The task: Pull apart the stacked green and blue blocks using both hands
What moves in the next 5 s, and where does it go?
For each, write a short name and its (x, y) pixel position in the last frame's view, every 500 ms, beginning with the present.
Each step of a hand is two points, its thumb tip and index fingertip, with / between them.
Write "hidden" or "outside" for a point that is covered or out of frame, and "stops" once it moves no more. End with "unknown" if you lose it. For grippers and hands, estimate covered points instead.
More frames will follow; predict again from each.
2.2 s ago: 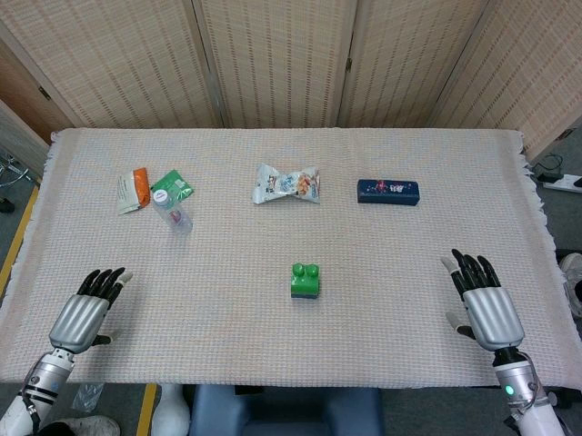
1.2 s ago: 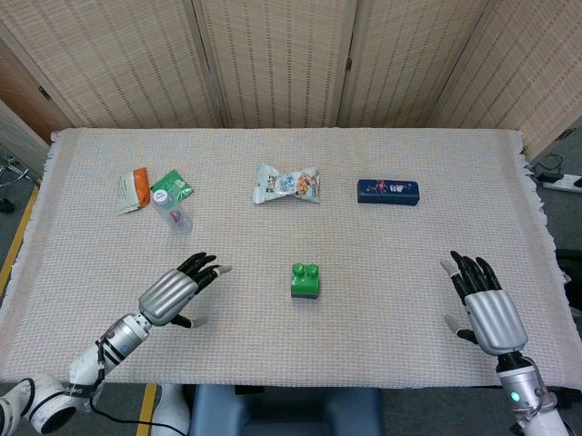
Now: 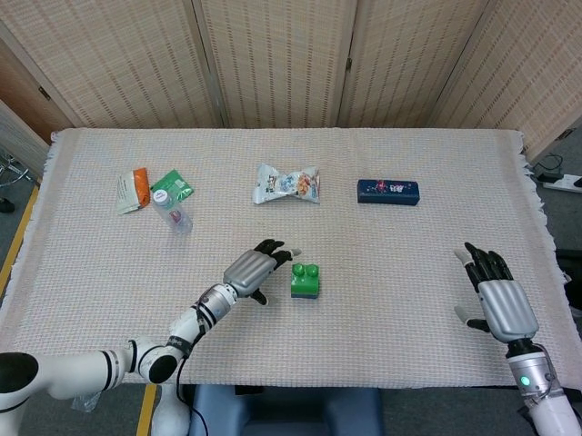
green block: (305, 279) (305, 280) (306, 281) (305, 279) (298, 272) (284, 263) (261, 250) (253, 249) (254, 252) stops
blue block: (305, 286) (305, 287) (306, 288) (305, 285) (300, 277) (290, 270) (272, 257) (265, 255) (266, 258) (268, 259) (270, 261)
left robot hand: (276, 302)/(301, 252) (287, 298)/(310, 251) (294, 299)/(314, 257) (300, 295)/(313, 257) (296, 289)/(305, 253) (283, 282)/(287, 243) (261, 269)/(263, 228) (253, 268)/(256, 227) (254, 271)/(258, 230) (256, 272)/(260, 232) (257, 273)/(262, 233)
right robot hand: (456, 307)/(454, 251) (459, 306)/(458, 248) (461, 305)/(462, 247) (462, 305)/(463, 247) (459, 306)/(459, 248) (436, 308)/(435, 250) (398, 304)/(396, 247) (361, 293)/(358, 238) (322, 286)/(318, 235) (292, 283)/(288, 231) (280, 286)/(274, 237)

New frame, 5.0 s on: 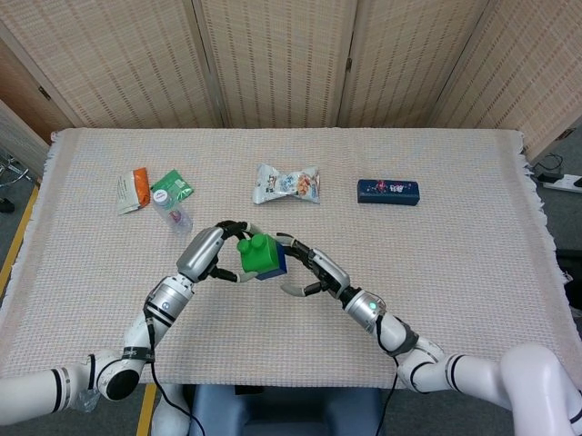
green block: (258, 253) (261, 256) (265, 258) (267, 256) (267, 253) (249, 245) (213, 252) (196, 264) (197, 273) (199, 277) (200, 278)
blue block: (270, 261) (273, 263) (276, 264) (277, 260) (282, 256) (301, 255) (339, 261) (370, 268) (377, 271) (360, 262) (344, 250)
left robot hand: (257, 273)/(262, 233) (259, 276)/(264, 235) (263, 278)/(269, 237) (265, 275)/(271, 236) (266, 272)/(271, 232) (248, 264)/(252, 224) (213, 271)/(216, 234) (195, 283)/(198, 247) (194, 292)/(200, 255) (195, 294)/(202, 247) (175, 304)/(187, 248)
right robot hand: (280, 286)/(274, 237) (278, 283)/(275, 239) (276, 281)/(275, 239) (273, 278)/(275, 237) (278, 274)/(281, 235) (300, 272)/(297, 237) (340, 278)/(334, 244) (371, 284)/(365, 250) (379, 287)/(373, 255) (380, 289)/(375, 246) (402, 295)/(393, 241)

